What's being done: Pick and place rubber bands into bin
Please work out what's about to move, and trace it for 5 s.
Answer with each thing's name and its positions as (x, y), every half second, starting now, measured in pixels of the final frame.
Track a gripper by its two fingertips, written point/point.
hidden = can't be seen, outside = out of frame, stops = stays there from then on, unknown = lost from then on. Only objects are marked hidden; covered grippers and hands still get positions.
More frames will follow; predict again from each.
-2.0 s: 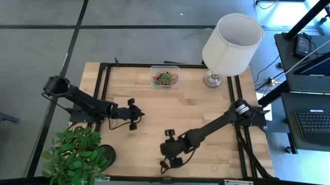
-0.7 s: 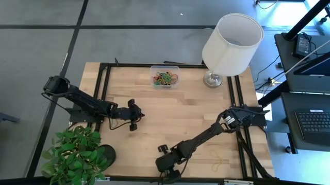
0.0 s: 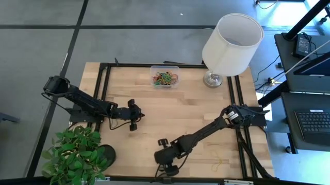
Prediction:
robot's right gripper: (161, 161)/(160, 160) (161, 171)/(159, 166) (161, 169)/(160, 167) (169, 158)/(169, 158) (173, 138)/(173, 138) (163, 98)/(163, 98) (162, 73)/(162, 73) (163, 75)/(165, 73) (164, 75)/(165, 72) (166, 73)/(166, 73) (167, 90)/(167, 90)

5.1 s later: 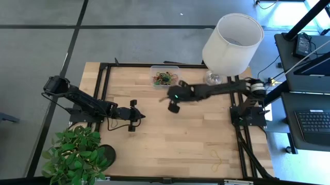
green rubber band: (114, 122) (114, 122) (114, 122) (114, 122) (115, 121) hidden (160, 80) (162, 80) (163, 80) stops
robot's left gripper: (146, 117)/(146, 117) (144, 113)/(144, 113) (129, 108)/(130, 112) (116, 111)/(117, 116) (116, 114)/(117, 115) (135, 104)/(135, 104) (157, 75)/(157, 75) (162, 73)/(162, 73) (161, 74)/(162, 78) (155, 81)/(155, 83) (141, 99)/(141, 99)
robot's right gripper: (170, 95)/(170, 95) (185, 115)/(185, 115) stops

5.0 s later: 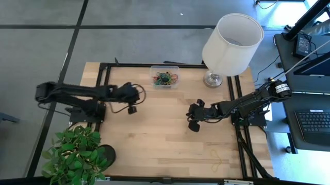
robot's left gripper: (141, 99)/(141, 99) (131, 97)/(131, 97) (131, 98)/(131, 98) (134, 100)/(134, 100) (139, 104)/(139, 104) stops
robot's right gripper: (186, 115)/(186, 115) (186, 115)/(186, 115) (190, 123)/(190, 123) (209, 142)/(209, 142) (218, 151)/(219, 151) (213, 151)/(215, 150) (215, 152)/(215, 151) (213, 149)/(213, 149) (193, 134)/(193, 134) (174, 109)/(174, 109) (156, 74)/(156, 74)

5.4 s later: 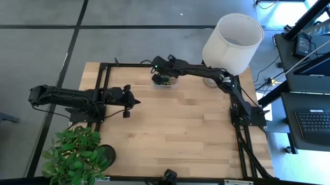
robot's left gripper: (140, 103)/(140, 103) (140, 103)/(140, 103) (140, 103)/(140, 103) (137, 110)/(137, 110) (134, 105)/(134, 105) (132, 105)/(132, 105) stops
robot's right gripper: (161, 67)/(161, 67) (163, 71)/(165, 68) (170, 84)/(172, 82) (185, 106)/(186, 105) (187, 114)/(187, 113) (186, 116)/(187, 115) (186, 116)/(186, 115) (185, 117)/(185, 115) (188, 118)/(188, 116) (192, 109)/(192, 109) (199, 106)/(199, 106)

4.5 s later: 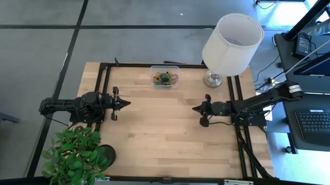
robot's right gripper: (192, 109)/(192, 109) (199, 106)/(199, 106) (206, 101)/(206, 101) (209, 101)/(209, 101) (208, 107)/(208, 107) (208, 111)/(208, 111) stops

